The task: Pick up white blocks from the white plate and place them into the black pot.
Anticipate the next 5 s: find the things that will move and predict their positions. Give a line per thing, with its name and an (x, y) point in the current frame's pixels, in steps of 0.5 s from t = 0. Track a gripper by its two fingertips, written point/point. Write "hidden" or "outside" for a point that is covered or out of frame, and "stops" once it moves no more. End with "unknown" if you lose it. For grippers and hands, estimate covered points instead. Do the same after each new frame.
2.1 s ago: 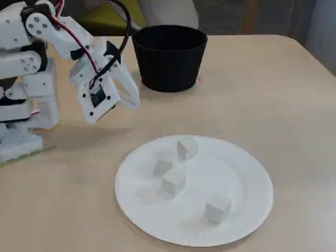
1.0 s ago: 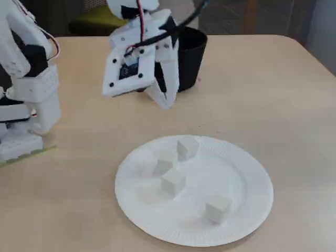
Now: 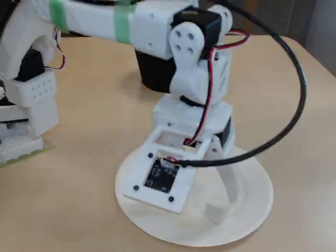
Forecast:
white block: (218, 209) (218, 209) hidden (272, 13) hidden hidden hidden hidden hidden hidden hidden
white block: hidden hidden (174, 183) (174, 183) (174, 183) (174, 183) (174, 183) (174, 183) (174, 183) (174, 183) (204, 149)
gripper: (182, 186)/(230, 201) (208, 213)/(224, 219) (245, 171)/(261, 172) outside (168, 19)/(175, 15) (175, 30)/(191, 20) (174, 52)/(174, 52) (158, 122)/(159, 122) (145, 152)/(189, 163) (150, 164)/(190, 181) (163, 179)/(192, 193)

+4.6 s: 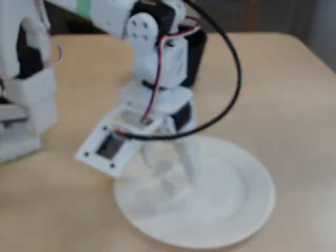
white block: (174, 183) (211, 141) (248, 99) hidden hidden (178, 22) hidden hidden hidden hidden hidden
gripper: (152, 167)/(190, 184) (168, 183)/(187, 191) (239, 145)/(252, 143) outside (178, 19)/(184, 12) (175, 30)/(194, 7) (174, 55)/(174, 55) (160, 111)/(160, 111) (139, 136)/(165, 140) (139, 144)/(180, 153) (146, 153)/(186, 164)

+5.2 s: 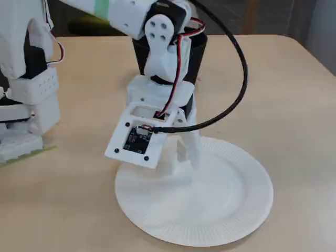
white block: (166, 163) (166, 163) (234, 71) hidden hidden hidden hidden hidden hidden hidden hidden
white block: (187, 148) (187, 148) (187, 148) (187, 148) (187, 148) (187, 148) (187, 148) (187, 148) (187, 148) (196, 138) (211, 123)
gripper: (144, 155)/(184, 168) (157, 166)/(168, 169) (237, 78)/(249, 73) (196, 6)/outside (177, 44)/(185, 40) (172, 44)/(195, 28) (189, 84)/(189, 84) (183, 129)/(183, 129) (181, 135)/(209, 120) (173, 147)/(203, 133) (177, 151)/(187, 147)

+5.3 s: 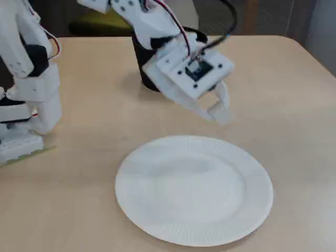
white block: (220, 113) (239, 8) hidden hidden hidden hidden hidden hidden hidden hidden hidden
gripper: (214, 119)/(223, 111) (224, 9)/outside (174, 23)/(179, 14) (170, 35)/(180, 19) (182, 5)/(182, 5) (185, 18)/(185, 18) (162, 68)/(162, 68) (155, 93)/(155, 93) (149, 106)/(149, 106) (153, 103)/(153, 103) (159, 98)/(159, 98)

